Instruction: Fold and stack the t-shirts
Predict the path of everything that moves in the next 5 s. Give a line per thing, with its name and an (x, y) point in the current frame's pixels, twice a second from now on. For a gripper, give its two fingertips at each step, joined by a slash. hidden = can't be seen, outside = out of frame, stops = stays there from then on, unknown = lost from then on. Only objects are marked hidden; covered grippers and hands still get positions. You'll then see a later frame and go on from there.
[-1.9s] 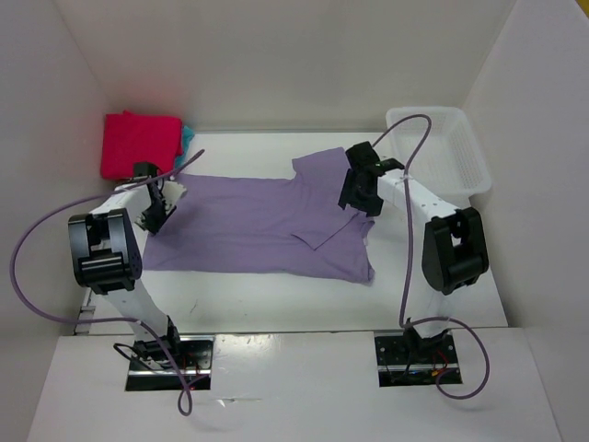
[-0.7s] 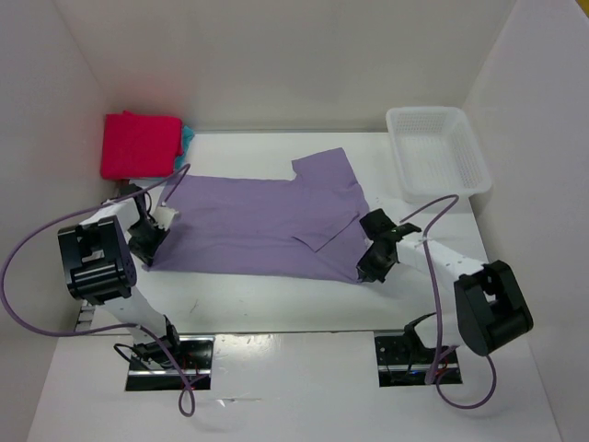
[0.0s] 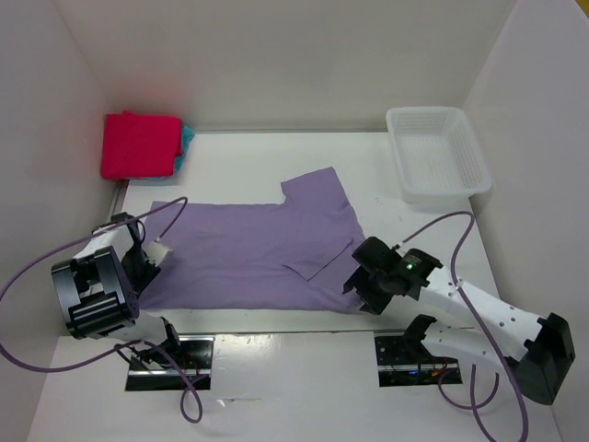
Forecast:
robot's left gripper: (125, 299)/(133, 304) (96, 204)/(124, 224) (284, 229)/(282, 259) (312, 270)/(308, 284) (309, 269)/(305, 281) (305, 273)/(305, 275) (296, 260)/(296, 260) (287, 242)/(287, 242) (282, 236)/(283, 236) (268, 230)/(270, 232) (164, 183)/(178, 183)
robot's right gripper: (346, 292)/(361, 307) (345, 276)/(351, 280) (372, 279)/(372, 279) (372, 273)/(372, 273) (371, 273)/(371, 273) (371, 273)/(371, 273) (370, 272)/(370, 272) (370, 272)/(370, 272) (335, 253)/(335, 253) (319, 247)/(319, 247) (315, 151)/(333, 157)

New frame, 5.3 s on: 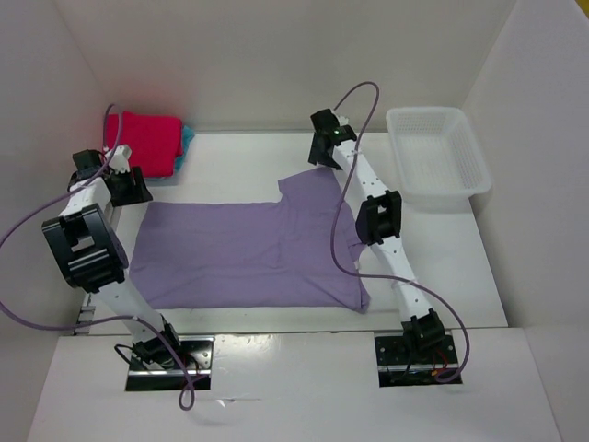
purple t-shirt: (257, 250) (257, 250) (257, 250) (257, 250) (257, 251) (255, 254) (251, 264) (250, 269) stops
robot's left gripper: (136, 200)/(153, 197) (133, 203)/(151, 200) (136, 205)/(153, 201) (151, 203)/(166, 202) (154, 204)/(154, 204) (151, 208)/(151, 208) (151, 237)/(151, 237) (134, 230)/(134, 230) (141, 248)/(141, 248) (133, 253)/(139, 257) (107, 212)/(132, 232)
robot's right gripper: (318, 164)/(336, 168) (323, 170)/(331, 171) (324, 171)/(324, 171) (316, 170)/(316, 170) (317, 168)/(317, 168) (322, 191)/(322, 191) (349, 239)/(349, 239) (346, 236)/(346, 236) (345, 264)/(345, 264) stops

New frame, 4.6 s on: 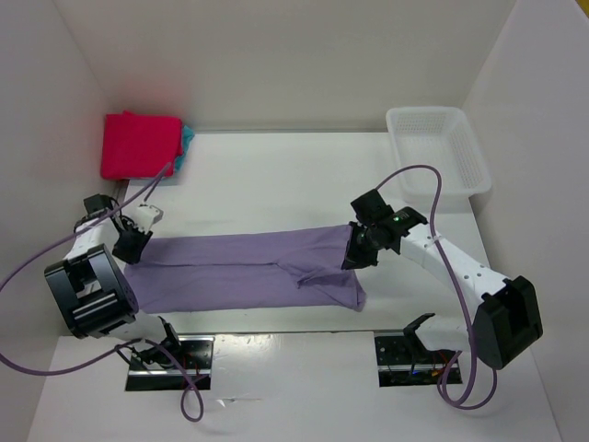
robot's left gripper: (131, 256)/(138, 260) (129, 193)/(151, 218) (288, 243)/(278, 273) (303, 275)/(300, 283) (304, 273)/(301, 286) (303, 280)/(303, 280) (287, 275)/(287, 275) (277, 292)/(277, 292) (277, 289)/(273, 301) (276, 282)/(273, 295) (243, 261)/(245, 274)
robot's right gripper: (343, 267)/(343, 267) (343, 264)/(343, 264) (347, 243)/(347, 243) (344, 242)/(344, 242) (342, 241)/(342, 241) (341, 241)/(341, 241) (341, 260)/(341, 260) (336, 285)/(336, 285) (338, 282)/(346, 286) (339, 280)/(350, 285) (342, 243)/(358, 248)

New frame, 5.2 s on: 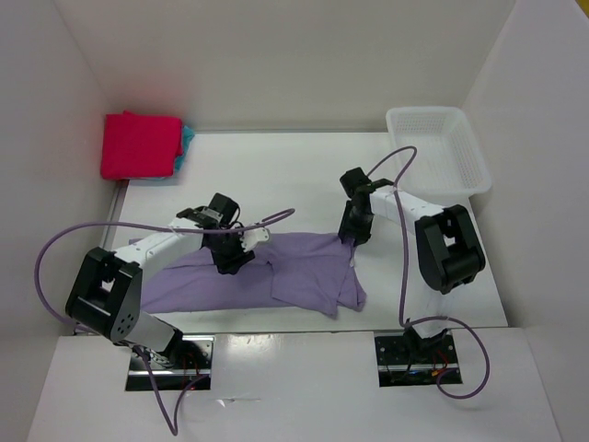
purple t-shirt: (247, 273) (247, 271) (248, 266) (248, 266) (248, 266) (248, 265) (243, 250) (238, 236) (235, 227) stops
robot's left gripper: (232, 259)/(236, 273) (230, 255)/(235, 270) (230, 255)/(235, 270) (229, 255)/(235, 270) (162, 234)/(183, 248) (121, 239)/(147, 246) (106, 243)/(133, 250) (118, 254)/(143, 263) (103, 260)/(132, 264) (104, 256)/(133, 259) (100, 249)/(131, 254)
robot's right gripper: (344, 241)/(354, 244) (348, 235)/(348, 235) (346, 228)/(346, 228) (342, 220)/(357, 227) (352, 276)/(369, 290) (352, 290)/(354, 292) (342, 209)/(344, 210) (301, 152)/(329, 155) (229, 273)/(260, 266) (194, 307)/(222, 307) (173, 320)/(193, 323)

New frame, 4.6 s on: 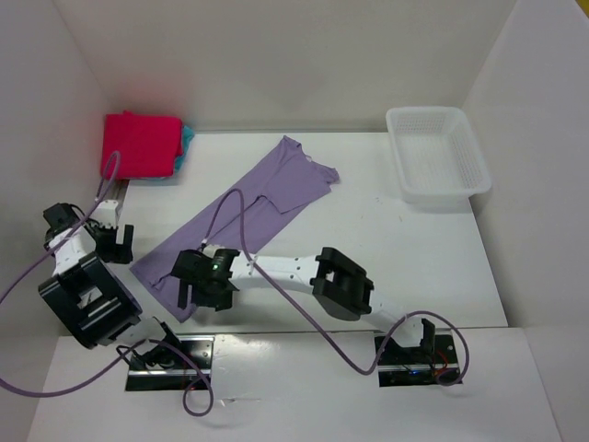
purple t-shirt: (235, 227) (237, 227) (240, 228) (254, 233) (273, 241) stops
robot's left gripper: (101, 254)/(131, 257) (101, 249)/(131, 254) (100, 248)/(130, 255) (108, 248)/(136, 258) (164, 232)/(181, 259) (192, 266)/(180, 295) (244, 309)/(216, 318) (233, 319)/(211, 320) (240, 334)/(226, 334) (242, 323)/(223, 323) (242, 322)/(222, 322)
robot's right gripper: (186, 308)/(215, 309) (177, 321)/(192, 323) (201, 320)/(201, 320) (270, 330)/(270, 330) (300, 334)/(313, 339) (297, 324)/(311, 329) (305, 307)/(320, 310) (303, 304)/(318, 307) (301, 307)/(316, 309) (301, 307)/(317, 309) (334, 160)/(346, 168)

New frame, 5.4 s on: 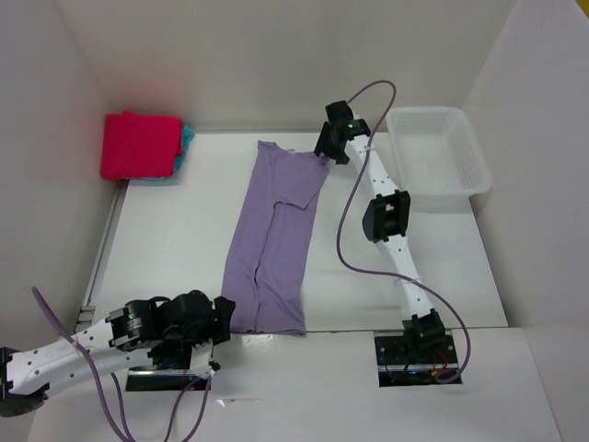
purple t-shirt: (273, 241) (274, 240) (278, 230) (280, 227) (280, 227) (280, 227) (280, 227) (280, 227) (279, 226) (280, 214) (281, 201)
robot's left gripper: (235, 305)/(220, 313) (234, 306)/(218, 314) (235, 305)/(219, 315) (246, 303)/(223, 315) (250, 307)/(226, 317) (245, 308)/(227, 314) (239, 308)/(238, 308) (239, 306)/(239, 306) (241, 302)/(241, 302) (239, 261)/(239, 261) (243, 213)/(243, 213)
robot's right gripper: (320, 156)/(336, 162) (317, 170)/(324, 172) (313, 154)/(313, 154) (304, 127)/(327, 134) (312, 136)/(347, 140) (315, 264)/(343, 268) (302, 292)/(322, 295) (301, 303)/(318, 307) (308, 310)/(308, 310) (306, 271)/(306, 271) (309, 218)/(309, 218)

